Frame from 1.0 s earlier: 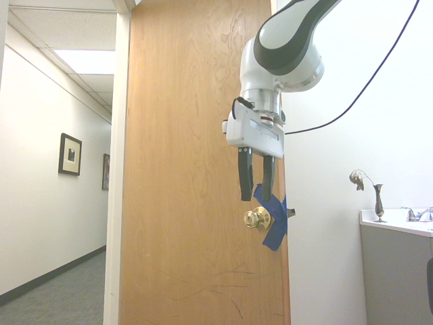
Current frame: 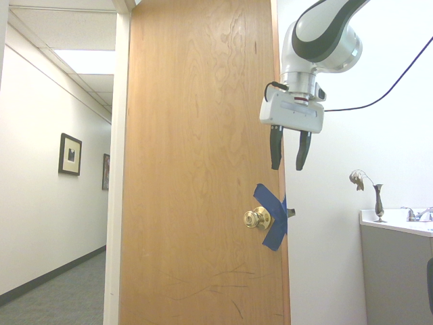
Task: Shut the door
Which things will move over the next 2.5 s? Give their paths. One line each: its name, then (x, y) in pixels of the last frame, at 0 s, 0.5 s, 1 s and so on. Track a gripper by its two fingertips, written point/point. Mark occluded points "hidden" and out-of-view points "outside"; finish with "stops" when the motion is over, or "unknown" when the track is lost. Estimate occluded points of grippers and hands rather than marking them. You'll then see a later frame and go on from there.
wooden door: (204, 162) (204, 162) (204, 162) (202, 162) (148, 162) (84, 162)
robot gripper: (275, 169)/(299, 170) (317, 168)/(343, 169) (323, 175)/(350, 175) (295, 190)/(320, 190) (200, 196)/(229, 195) (112, 191)/(148, 191)

